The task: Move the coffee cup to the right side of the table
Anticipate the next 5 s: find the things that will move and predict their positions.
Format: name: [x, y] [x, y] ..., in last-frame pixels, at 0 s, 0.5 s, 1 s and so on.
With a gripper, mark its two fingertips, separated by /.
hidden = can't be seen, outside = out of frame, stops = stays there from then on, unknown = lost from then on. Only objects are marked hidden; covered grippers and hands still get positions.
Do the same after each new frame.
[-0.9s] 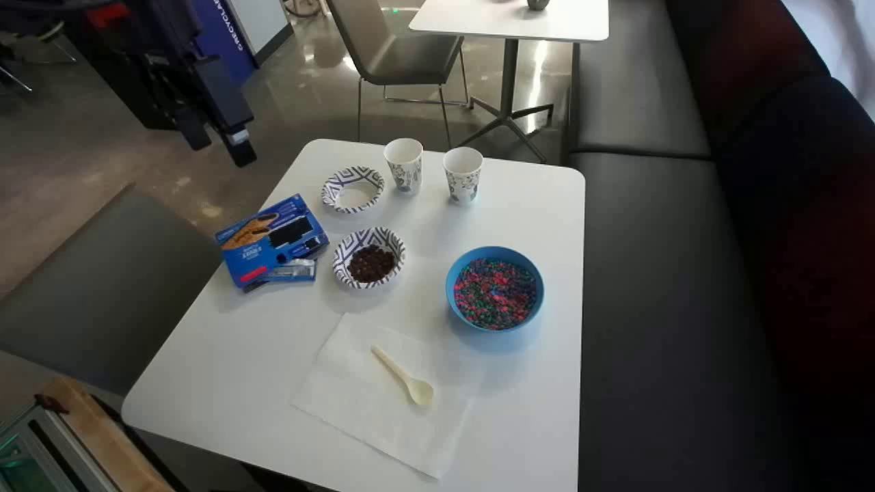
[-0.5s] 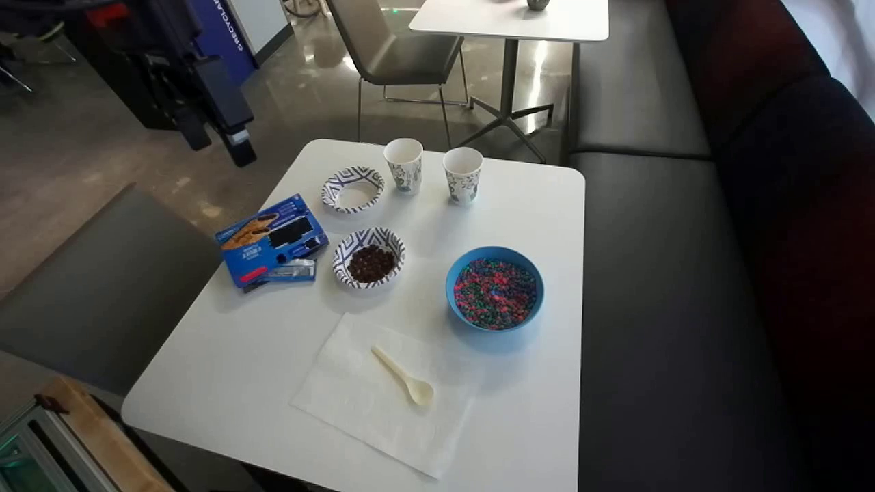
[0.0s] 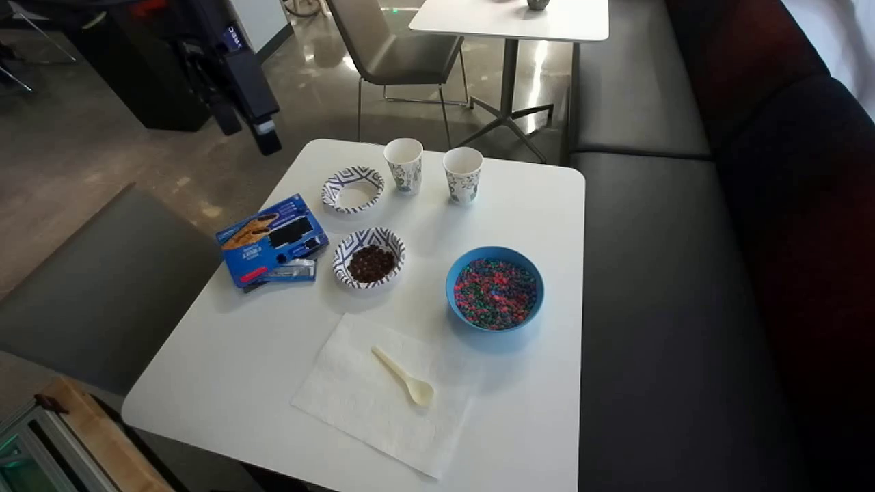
patterned paper coffee cup: [405, 165] [405, 165] [405, 165] [405, 165] [405, 165] [405, 165] [405, 165] [403, 164] [394, 158] [383, 168] [373, 217]
gripper: [277, 152]/[240, 135] [383, 143]/[358, 117] [404, 158]/[387, 132] [411, 160]/[395, 135] [411, 163]/[396, 136] [416, 175]/[404, 147] [421, 179]/[412, 158] [416, 169]/[414, 165] [403, 155]/[402, 154] [388, 172]/[388, 171] [359, 228]/[360, 226]

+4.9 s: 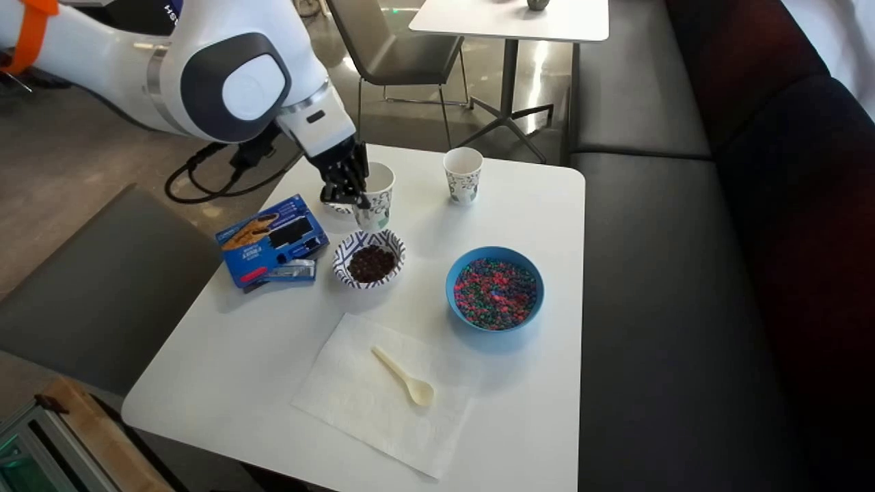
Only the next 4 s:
patterned paper coffee cup: [372, 197] [377, 272] [381, 281] [392, 296] [410, 323] [417, 326] stops
gripper: [366, 208]/[366, 207] [360, 291]/[361, 289] [356, 293]/[357, 292] [373, 310]/[375, 308] [390, 341]/[392, 340] [398, 342]/[400, 340] [398, 346]/[400, 344] [382, 330]/[403, 307] [340, 307]/[363, 251]

